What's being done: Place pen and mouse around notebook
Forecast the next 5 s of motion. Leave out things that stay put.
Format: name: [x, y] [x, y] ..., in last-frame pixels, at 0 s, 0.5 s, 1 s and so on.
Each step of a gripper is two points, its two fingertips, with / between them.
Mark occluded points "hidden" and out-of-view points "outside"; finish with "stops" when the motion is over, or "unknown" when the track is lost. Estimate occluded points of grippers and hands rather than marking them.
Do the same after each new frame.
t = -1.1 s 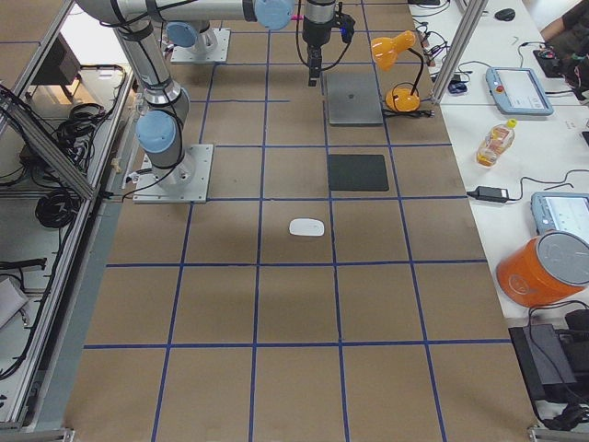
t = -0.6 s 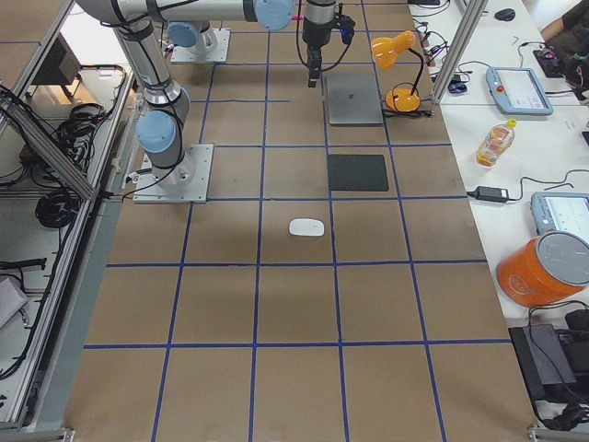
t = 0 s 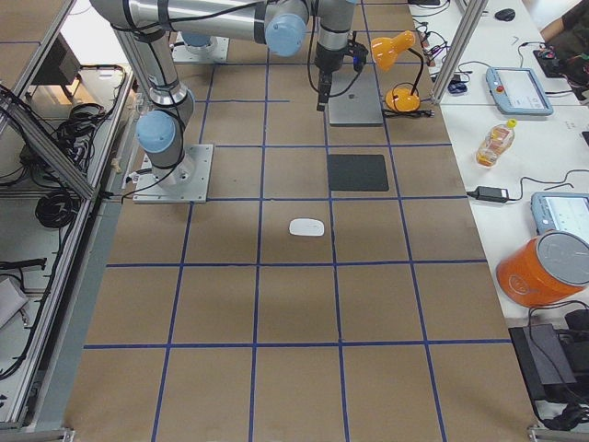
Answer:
white computer mouse: [306, 227] [306, 227] [306, 227] [306, 227] [306, 227] [306, 227] [306, 227] [306, 227] [314, 220] [328, 205] [342, 190]
pink pen: hidden [295, 18] [295, 18] [295, 18] [295, 18] [295, 20] [295, 24] [295, 35] [295, 52] [294, 70] [293, 88]
right gripper: [320, 111]/[320, 103] [333, 175]/[334, 165] [329, 199]/[330, 187] [323, 218]/[324, 205] [317, 237]/[318, 223] [314, 240]/[315, 225] [313, 239]/[313, 224] [312, 238]/[313, 224] [319, 229]/[320, 217] [332, 214]/[333, 201] [346, 198]/[346, 186]
left gripper: outside outside outside outside [298, 21]/[298, 17] [299, 23]/[298, 19] [299, 25]/[297, 22] [300, 35]/[297, 32] [299, 51]/[295, 49] [298, 68]/[293, 67] [297, 85]/[291, 85]

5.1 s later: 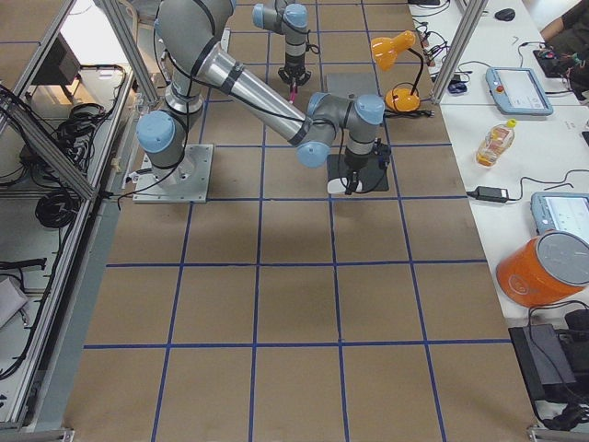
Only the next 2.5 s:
white computer mouse: [345, 186] [364, 170] stops
right gripper: [349, 194]/[350, 182] [370, 178]/[370, 167] [368, 174]/[368, 163] [359, 158]/[359, 147] [349, 137]/[349, 127] [339, 116]/[339, 107]

